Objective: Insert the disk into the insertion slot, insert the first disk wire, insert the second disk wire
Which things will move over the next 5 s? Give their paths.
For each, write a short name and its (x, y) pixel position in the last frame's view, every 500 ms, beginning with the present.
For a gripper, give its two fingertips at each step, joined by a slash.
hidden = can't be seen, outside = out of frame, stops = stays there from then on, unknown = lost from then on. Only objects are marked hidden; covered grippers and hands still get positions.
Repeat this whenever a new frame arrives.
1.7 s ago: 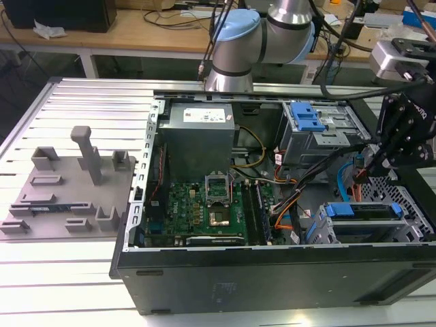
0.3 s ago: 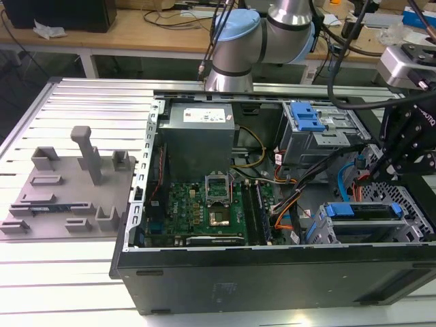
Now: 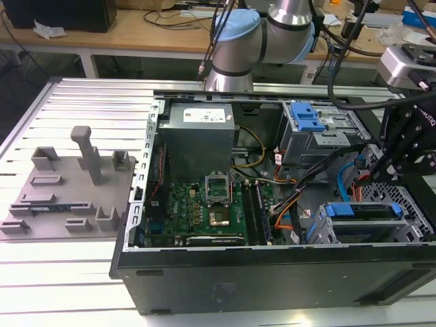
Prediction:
red and orange disk wire with black connector: (360, 185) (361, 185) (363, 185) (364, 185) (366, 187) (367, 189) stops
gripper: (380, 174)/(382, 178) (381, 175)/(383, 179) (381, 176)/(383, 180) (383, 179)/(386, 182) (387, 185)/(389, 189) (387, 188)/(389, 192) stops

